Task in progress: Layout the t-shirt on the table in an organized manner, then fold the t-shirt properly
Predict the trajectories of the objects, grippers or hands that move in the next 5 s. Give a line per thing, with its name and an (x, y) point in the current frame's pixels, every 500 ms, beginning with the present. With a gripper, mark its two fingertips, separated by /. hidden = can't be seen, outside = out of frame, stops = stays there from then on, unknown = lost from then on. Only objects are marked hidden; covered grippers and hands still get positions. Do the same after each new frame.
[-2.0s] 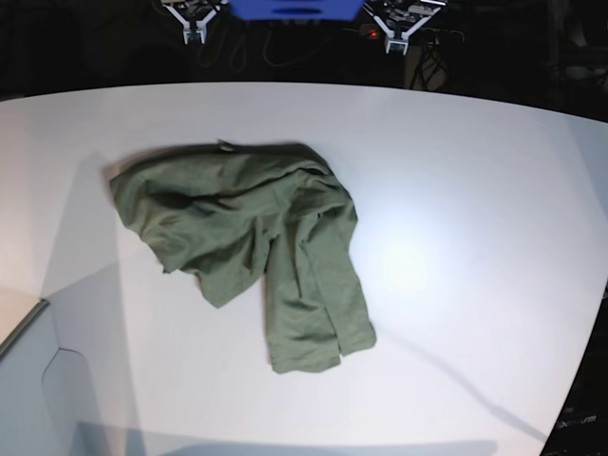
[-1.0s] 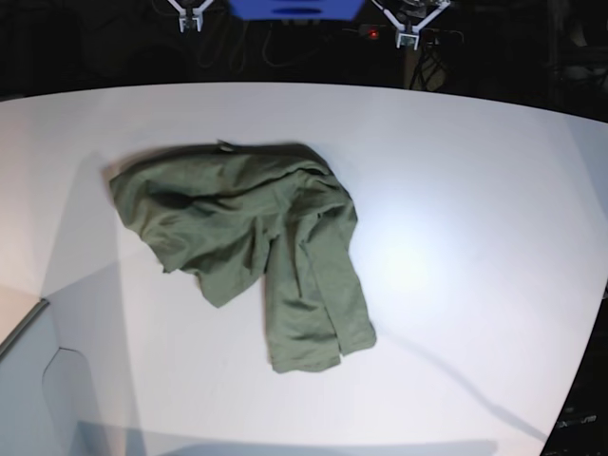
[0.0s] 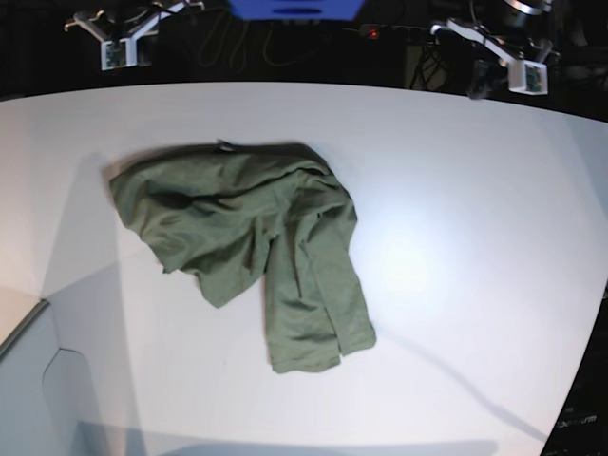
green t-shirt: (259, 235) (259, 235) (259, 235) (259, 235) (259, 235) (247, 268) (243, 269) (244, 268) (245, 268) (256, 266) (306, 249)
robot's left gripper: (473, 90)/(473, 90) (504, 127)/(480, 126) (505, 131)/(476, 132) (505, 132)/(476, 134) (508, 149)/(478, 151) (526, 162)/(497, 166) (473, 288)/(428, 291) (417, 319)/(379, 328) (377, 300)/(342, 303) (375, 295)/(375, 295) (484, 240)/(484, 240)
robot's right gripper: (148, 59)/(146, 59) (141, 167)/(119, 167) (170, 278)/(137, 276) (181, 269)/(152, 269) (178, 253)/(172, 253) (119, 330)/(114, 330) (126, 282)/(122, 282) (132, 257)/(127, 257) (139, 246)/(135, 246) (140, 243)/(136, 243) (132, 246)/(128, 246)

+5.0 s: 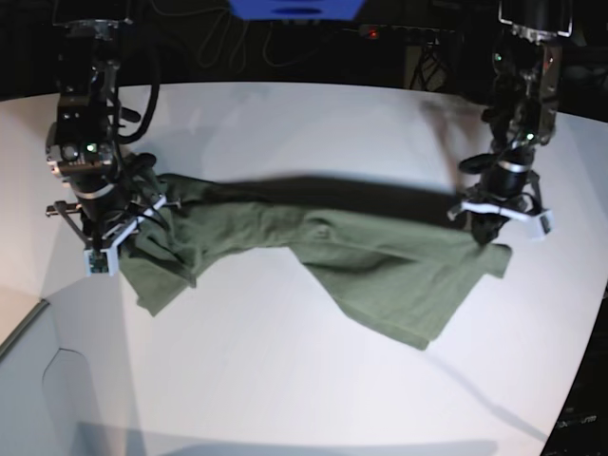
green t-shirt: (306, 249) (328, 219) (331, 197) (333, 190) (334, 191) (334, 191) (325, 208) (315, 238) (320, 279) (317, 344) (321, 369)
robot's left gripper: (484, 240)/(484, 240) (542, 194)/(542, 194) (548, 162)/(547, 162) (546, 146)/(546, 147) (547, 147)/(547, 148) (546, 146)/(545, 147) (554, 176)/(553, 176) (572, 250)/(571, 250) (600, 376)/(599, 376) outside outside
robot's right gripper: (132, 246)/(128, 246) (88, 254)/(84, 253) (106, 201)/(102, 200) (94, 218)/(62, 211) (168, 215)/(136, 221) (182, 197)/(165, 202) (141, 251)/(138, 251) (89, 317)/(87, 317) (101, 418)/(98, 417) outside outside

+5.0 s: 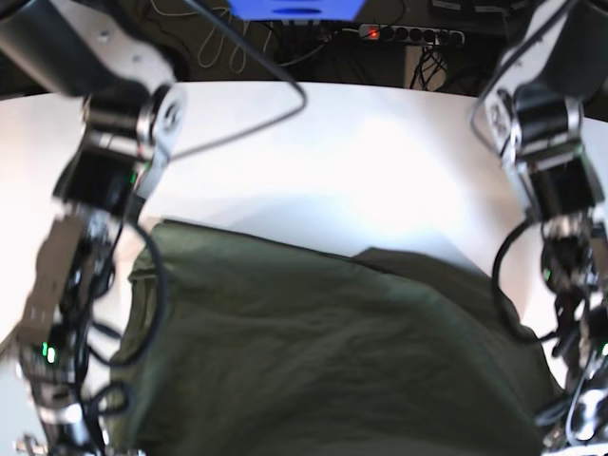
green t-shirt: (321, 369) (299, 432) (302, 436) (310, 332) (319, 273) (322, 262) (323, 256) stops
robot's left gripper: outside outside outside (513, 282)/(512, 283) (554, 203)/(554, 204) (552, 182)/(552, 182) (548, 163)/(546, 166) (578, 151)/(563, 168) (569, 178)/(554, 190) (553, 177)/(537, 188) (554, 176)/(538, 187)
robot's right gripper: outside outside outside (118, 277)/(116, 277) (140, 160)/(137, 160) (142, 151)/(139, 151) (148, 143)/(145, 143) (149, 141)/(147, 141) (148, 145)/(146, 145) stops

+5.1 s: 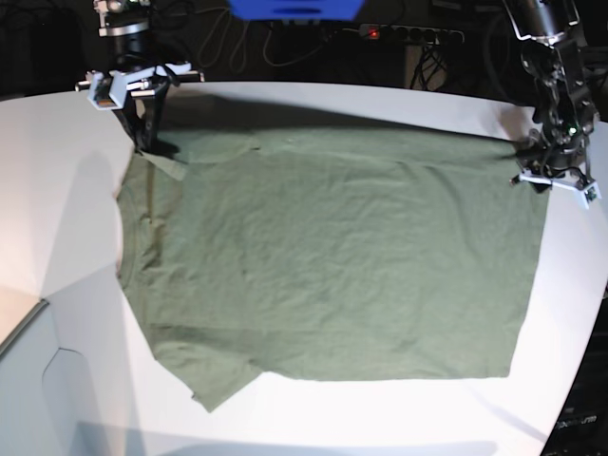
green t-shirt: (323, 255) (323, 255) (323, 255) (324, 258) (326, 260) (330, 266) (330, 265) (330, 264) (330, 264) (328, 262) (324, 260)
robot's left gripper: (554, 176)/(538, 187) (554, 174)/(537, 185) (545, 179)/(545, 179) (576, 186)/(576, 186) (603, 188)/(603, 188) outside/(606, 216) (545, 145)/(532, 159) (535, 158)/(521, 172) (536, 148)/(522, 161) (529, 152)/(528, 153) (570, 193)/(569, 194)
robot's right gripper: (149, 149)/(146, 149) (149, 148)/(146, 148) (148, 150)/(146, 150) (147, 152)/(145, 152) (138, 171)/(136, 172) (133, 214)/(131, 214) (144, 195)/(142, 195) (144, 191)/(142, 191) (144, 192)/(142, 192) (147, 187)/(145, 188) (156, 176)/(154, 176)

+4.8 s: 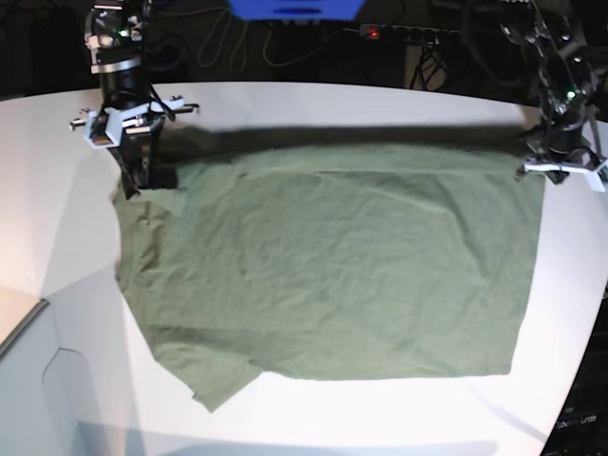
green t-shirt: (326, 261) (321, 256) (323, 253) (325, 255) (326, 270) (326, 279) stops
robot's left gripper: (556, 176)/(555, 177) (586, 199)/(585, 199) (596, 199)/(595, 200) (590, 212)/(589, 213) (590, 247)/(589, 248) (588, 278)/(587, 280) (569, 310)/(568, 311) (567, 295)/(566, 296) (572, 297)/(572, 298) (579, 280)/(559, 299) (582, 210)/(562, 233)
robot's right gripper: (146, 187)/(144, 187) (211, 130)/(208, 130) (210, 104)/(208, 105) (192, 166)/(190, 167) (195, 254)/(193, 254) (192, 284)/(190, 284) (193, 313)/(190, 314) (189, 305)/(187, 305) (201, 310)/(199, 311) (206, 298)/(176, 304) (181, 235)/(149, 242)

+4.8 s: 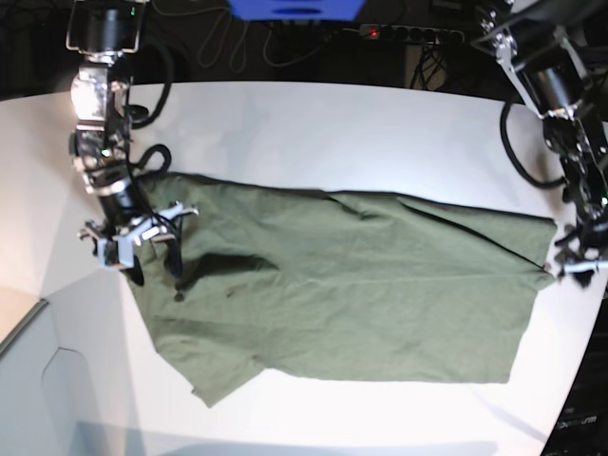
green t-shirt: (325, 284) (325, 284) (325, 284) (325, 284) (324, 285) (322, 286) (321, 287) (316, 270) (312, 245) (318, 222) (320, 206)
robot's left gripper: (603, 260)/(582, 284) (571, 214)/(551, 235) (556, 223)/(542, 235) (549, 228)/(548, 229) (551, 219)/(549, 220) (561, 175)/(560, 176) (561, 236)/(560, 237) (563, 303)/(562, 304) (566, 197)/(565, 198) (561, 153)/(560, 155) (564, 141)/(563, 142)
robot's right gripper: (180, 278)/(148, 283) (182, 208)/(149, 215) (181, 189)/(150, 196) (156, 204)/(126, 206) (137, 194)/(134, 194) (114, 178)/(111, 178) (110, 257)/(106, 257) (87, 276)/(83, 275) (111, 176)/(107, 176) (120, 130)/(116, 130) (118, 114)/(115, 114)

